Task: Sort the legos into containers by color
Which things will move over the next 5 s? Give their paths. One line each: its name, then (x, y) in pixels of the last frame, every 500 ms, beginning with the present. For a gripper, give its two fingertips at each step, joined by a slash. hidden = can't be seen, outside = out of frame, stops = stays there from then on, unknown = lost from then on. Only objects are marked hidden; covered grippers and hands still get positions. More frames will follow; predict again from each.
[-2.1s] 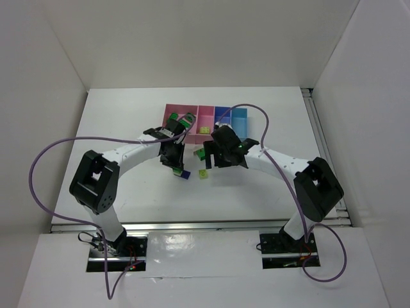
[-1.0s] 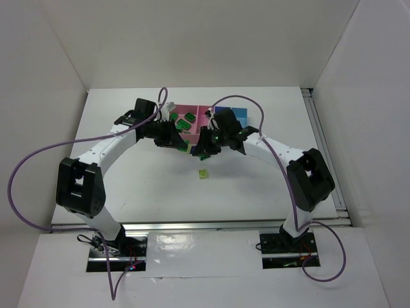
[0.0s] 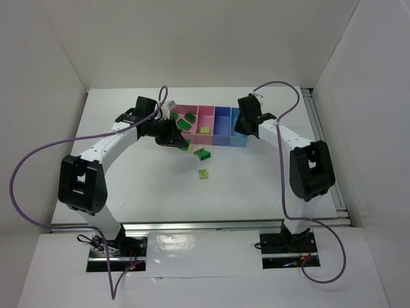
small green lego brick: (184, 145) (188, 140) (195, 138) (195, 138) (195, 133) (188, 117) (185, 120) stops
pale lime lego brick: (190, 148) (193, 144) (200, 142) (201, 142) (199, 138) (202, 120) (202, 127) hidden (202, 128) stops
lime square lego brick: (203, 174) (203, 174) (203, 174) (203, 174) (203, 174) (203, 174) (203, 174) (203, 174) (203, 174) hidden (206, 129)
robot's left gripper: (181, 146)/(184, 145) (183, 141)/(185, 141) (194, 140)/(195, 140) (195, 139)/(196, 139) (191, 135)/(192, 134) (184, 116)/(187, 115) (173, 121)/(189, 117) (155, 137)/(169, 135) (154, 138)/(167, 136) (154, 137)/(167, 135) (152, 135)/(164, 132)
robot's right gripper: (238, 129)/(240, 130) (229, 125)/(241, 127) (201, 143)/(208, 141) (198, 139)/(199, 138) (198, 138)/(200, 137) (201, 118)/(207, 119) (199, 117)/(212, 119) (193, 156)/(211, 152) (200, 175)/(212, 173) (203, 151)/(210, 150) (201, 117)/(209, 117)

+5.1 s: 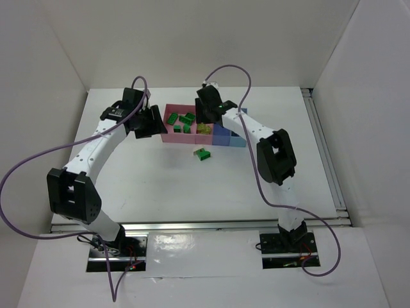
tan lego brick: (197, 151) (197, 151) (197, 151) (199, 153) (203, 159) (201, 153) (201, 154) (198, 152) (201, 136) (214, 122) (220, 121)
robot's left gripper: (151, 135)/(164, 132) (152, 135)/(166, 132) (153, 136)/(166, 133) (153, 141)/(166, 138) (162, 145)/(177, 142) (192, 155)/(201, 150) (197, 153)/(203, 150) (198, 150)/(200, 149) (191, 140)/(193, 139) (211, 122)/(213, 121) (218, 119)/(227, 115)
robot's right gripper: (200, 119)/(212, 119) (208, 123)/(214, 123) (195, 157)/(212, 150) (198, 156)/(210, 151) (205, 163)/(214, 158) (203, 156)/(213, 151) (202, 157)/(211, 153) (201, 157)/(211, 153) (204, 157)/(213, 153) (230, 152)/(241, 151) (242, 151)/(253, 151)

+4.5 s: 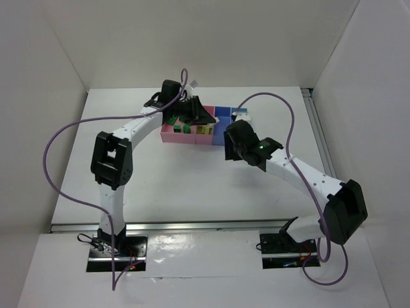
green rectangular lego brick: hidden hidden (227, 162) (212, 170) (209, 168) (207, 168) (200, 169) stops
small green lego brick: hidden hidden hidden hidden (207, 165) (206, 165) (199, 167) (195, 167) hidden (195, 166) (196, 166)
robot's left gripper: (209, 123)/(212, 122) (218, 119)/(227, 115) (207, 130)/(216, 127) (166, 153)/(178, 150) (162, 157)/(174, 154) (163, 155)/(175, 152) (165, 155)/(176, 152) (163, 156)/(175, 152) (159, 154)/(171, 150) stops
robot's right gripper: (228, 152)/(239, 151) (242, 151)/(253, 151) (229, 155)/(240, 154) (204, 169)/(218, 162) (205, 166)/(222, 162) (201, 163)/(217, 162) (191, 172)/(207, 166) (187, 166)/(202, 159) (191, 169)/(199, 165) stops

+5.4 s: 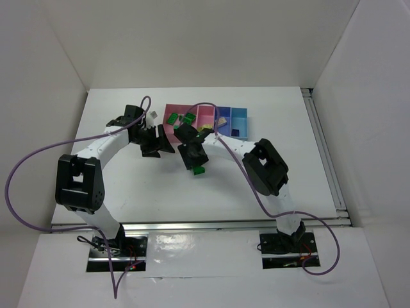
pale lime lego brick: (202, 129) (202, 129) hidden hidden hidden hidden hidden hidden (203, 129) (207, 129) (211, 128)
lime square lego brick: (207, 130) (207, 130) hidden hidden hidden hidden hidden hidden (208, 129) (212, 129) (215, 128)
green rectangular lego brick: (199, 170) (198, 168) (194, 159) (190, 156) (189, 156) (189, 162) (195, 168) (199, 169) stops
small green lego brick: (196, 167) (195, 165) (192, 155) hidden hidden (188, 147) (188, 148) (190, 137) (188, 119) (191, 121) (194, 123)
robot's left gripper: (160, 156)/(172, 152) (160, 159)/(172, 155) (173, 172)/(185, 167) (182, 159)/(192, 154) (181, 158)/(192, 154) (180, 158)/(189, 156) (176, 160)/(189, 157) (160, 166)/(174, 162) (149, 166)/(165, 160) (153, 164)/(170, 160) (153, 165)/(170, 161)
robot's right gripper: (190, 169)/(199, 165) (191, 167)/(198, 164) (190, 153)/(197, 153) (181, 150)/(187, 152) (180, 149)/(187, 151) (182, 149)/(188, 151) (181, 147)/(188, 149) (191, 140)/(198, 142) (174, 114)/(189, 117) (194, 143)/(211, 140) (199, 170)/(212, 162)

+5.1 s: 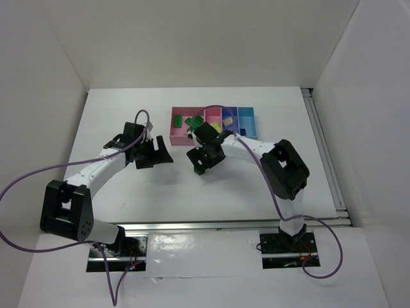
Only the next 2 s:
green rectangular lego brick: (199, 169) hidden hidden (191, 128) (192, 130)
robot's left gripper: (153, 165)/(170, 161) (153, 165)/(170, 160) (152, 164)/(169, 160) (149, 163)/(166, 159) (147, 160)/(164, 155)
robot's right gripper: (199, 174)/(212, 165) (201, 168)/(207, 163) (193, 145)/(199, 141) (186, 124)/(203, 119) (247, 117)/(269, 124)

